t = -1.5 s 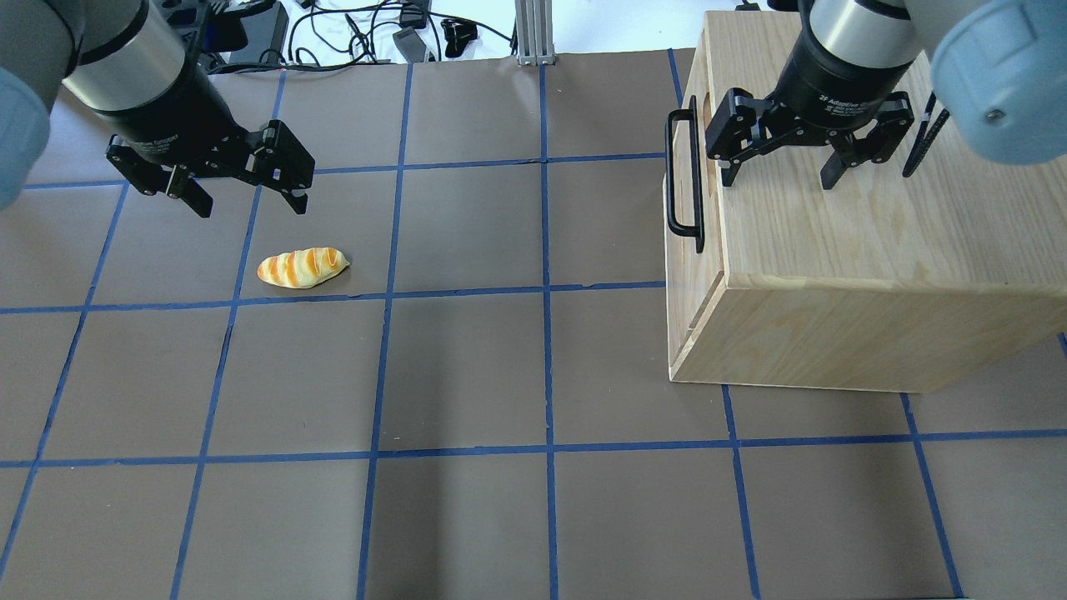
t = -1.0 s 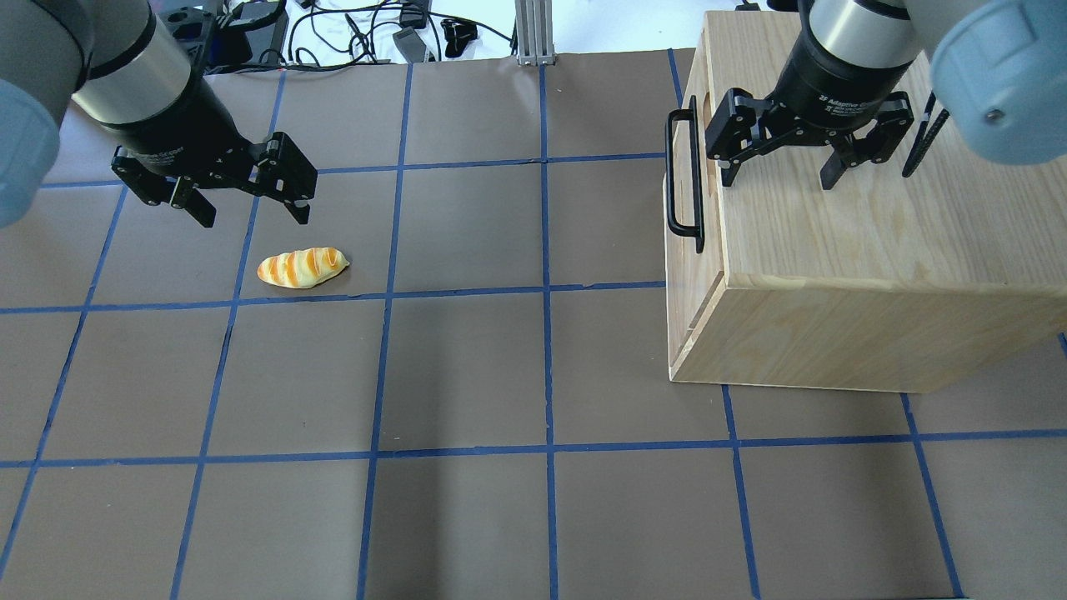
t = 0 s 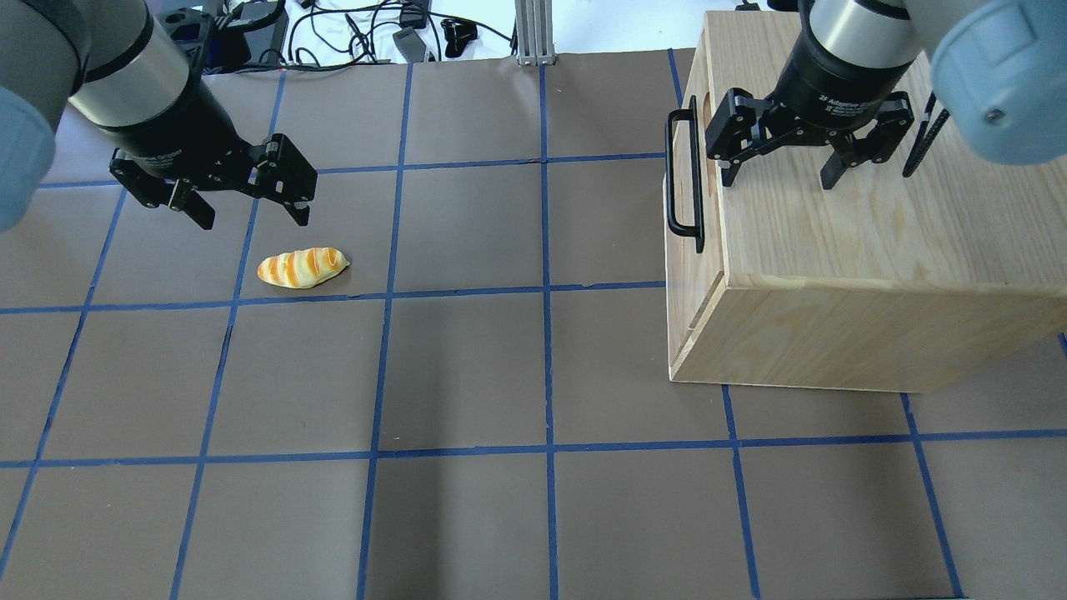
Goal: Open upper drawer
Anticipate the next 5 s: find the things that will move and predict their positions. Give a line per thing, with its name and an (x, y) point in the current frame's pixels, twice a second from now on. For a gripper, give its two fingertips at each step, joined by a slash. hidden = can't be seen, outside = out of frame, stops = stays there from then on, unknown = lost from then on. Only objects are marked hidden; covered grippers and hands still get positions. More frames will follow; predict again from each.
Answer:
robot's left gripper: (216, 223)/(303, 219) (211, 219)/(298, 215) (208, 225)/(294, 219) (243, 208)/(324, 194) (352, 191)/(427, 170) (456, 192)/(525, 161) (522, 194)/(588, 154) (564, 200)/(628, 158) (597, 207)/(661, 164) (607, 215)/(673, 174) (611, 218)/(677, 178)

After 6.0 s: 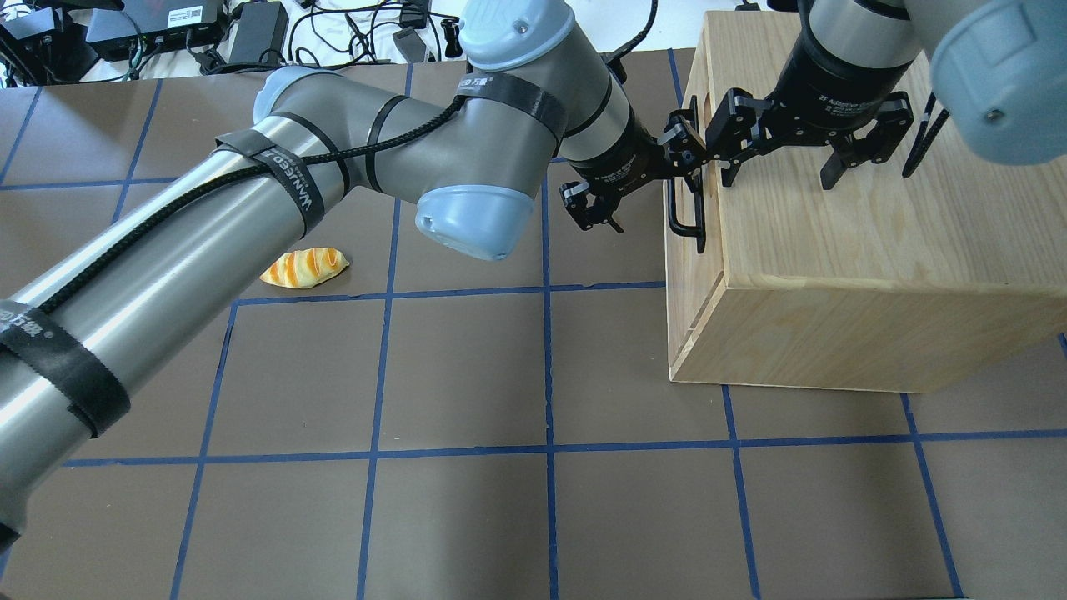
wooden drawer with black handle: (832, 177) (835, 177) (835, 177) (835, 177) (832, 177) (825, 177) (810, 177) (789, 177) (761, 178) (740, 178) (716, 178)
robot's left gripper: (622, 226)/(689, 189) (626, 222)/(693, 187) (624, 221)/(691, 187) (618, 217)/(685, 185) (613, 202)/(681, 171) (603, 200)/(671, 172) (588, 192)/(656, 166) (575, 185)/(642, 159) (542, 174)/(608, 149) (525, 169)/(591, 145) (503, 165)/(568, 141)

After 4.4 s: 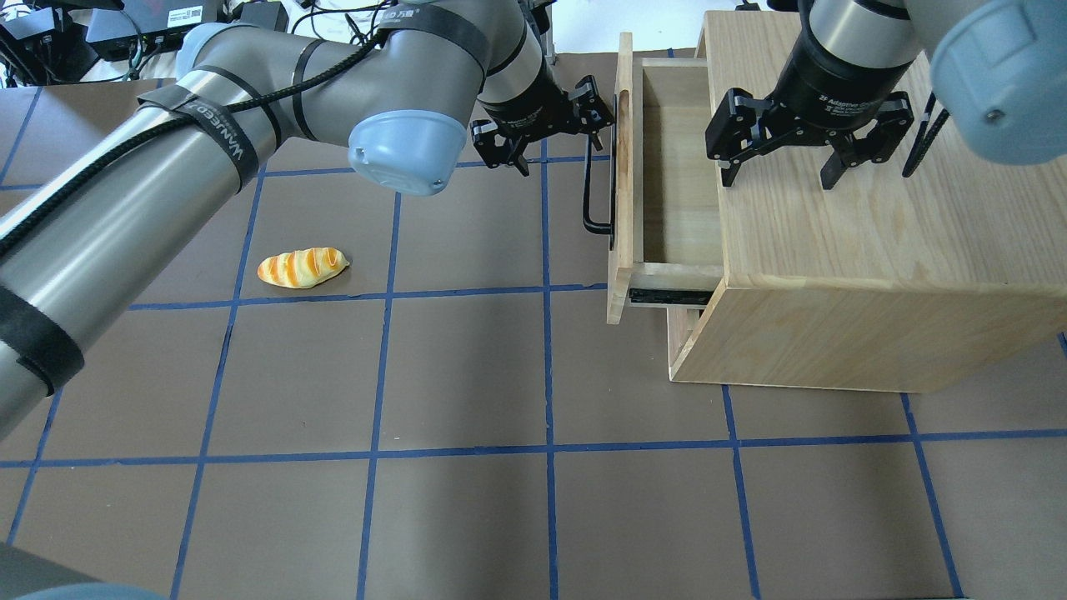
wooden drawer with black handle: (745, 178) (721, 178) (698, 178) (676, 178) (669, 178) stops
robot's left gripper: (529, 170)/(595, 146) (507, 166)/(572, 142) (487, 159)/(551, 135) (470, 153)/(533, 128) (459, 152)/(522, 127) (455, 146)/(520, 120) (431, 116)/(501, 87) (326, 93)/(403, 75) (285, 119)/(365, 105) (226, 140)/(313, 134) (207, 171)/(294, 164)

